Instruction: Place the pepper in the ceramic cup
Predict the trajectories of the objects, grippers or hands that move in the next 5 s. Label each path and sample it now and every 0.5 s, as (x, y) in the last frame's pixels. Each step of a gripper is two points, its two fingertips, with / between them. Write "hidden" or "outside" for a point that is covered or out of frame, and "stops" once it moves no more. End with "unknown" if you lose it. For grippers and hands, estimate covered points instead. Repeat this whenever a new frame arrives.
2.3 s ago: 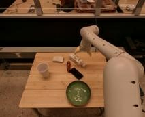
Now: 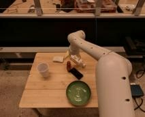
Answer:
red pepper: (69, 66) (69, 66) (69, 66) (69, 66) (69, 67) (69, 66) (69, 66) (66, 66) (64, 65) (61, 65) (59, 65)
white cup: (43, 70) (43, 70) (43, 70) (43, 70) (43, 70) (43, 70) (43, 70) (43, 70) (42, 70) (41, 71) (40, 71)
robot's right gripper: (78, 58)/(65, 59) (74, 61)/(61, 63) (73, 62)/(60, 65) (75, 64)/(63, 66) (77, 63)/(66, 66) (76, 63)/(65, 66) (74, 64)/(62, 67) (71, 65)/(64, 67) (68, 66)/(67, 66) (68, 66)/(67, 66) (63, 61)/(63, 62)

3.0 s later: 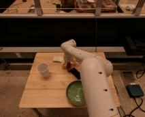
red pepper: (69, 66) (66, 66) (64, 65) (61, 65) (59, 65) (56, 64) (54, 64) (51, 64) (49, 63) (46, 63) (43, 62)
white cup: (43, 70) (43, 70) (42, 70) (41, 71) (40, 71) (39, 71) (39, 72) (38, 72) (37, 72) stops
robot's right gripper: (74, 64)/(62, 67) (71, 65)/(64, 67) (68, 66)/(67, 66) (68, 66)/(67, 66) (63, 61)/(63, 62) (54, 58)/(53, 59) (47, 59)/(46, 60) (45, 61)/(44, 61) (46, 60)/(43, 63) (46, 60)/(42, 63) (42, 59)/(41, 59)

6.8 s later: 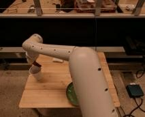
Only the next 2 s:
red pepper: (36, 64) (32, 66) (32, 66) (35, 66) (37, 66)
robot's right gripper: (32, 62)/(32, 63) (28, 64)/(28, 65) (27, 64)/(27, 65) (31, 62)/(27, 65) (37, 60)/(27, 69)

